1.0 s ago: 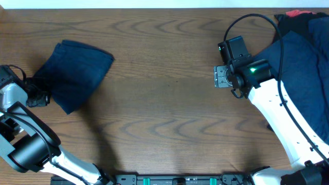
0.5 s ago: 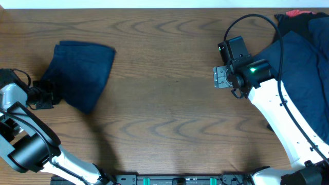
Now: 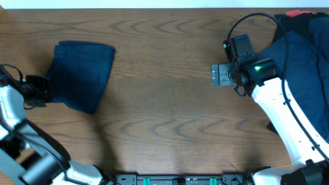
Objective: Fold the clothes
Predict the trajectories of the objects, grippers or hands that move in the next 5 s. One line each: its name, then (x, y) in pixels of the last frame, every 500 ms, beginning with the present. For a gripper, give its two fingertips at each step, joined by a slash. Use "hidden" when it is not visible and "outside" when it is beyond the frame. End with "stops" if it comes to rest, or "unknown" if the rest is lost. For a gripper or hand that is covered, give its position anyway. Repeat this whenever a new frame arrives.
robot's left gripper: (54, 90)/(55, 81) (100, 66)/(120, 55) (112, 92)/(138, 90) (107, 92)/(134, 93) (105, 95)/(132, 95) (106, 96)/(132, 95) (107, 97)/(134, 96) (109, 98)/(135, 97) (109, 98)/(135, 97) (108, 98)/(134, 98) (88, 111)/(115, 105)
robot's right gripper: (217, 73)/(244, 72) (228, 56)/(252, 62) (250, 78)/(275, 86) (257, 99)/(286, 105) (252, 114)/(279, 121) (248, 124)/(275, 132) (232, 105)/(260, 99) (225, 110)/(252, 99) stops

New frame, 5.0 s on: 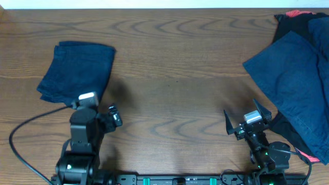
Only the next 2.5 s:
robot's left gripper: (88, 111)/(115, 105) (87, 104)/(112, 99) (90, 105)/(117, 104) stops

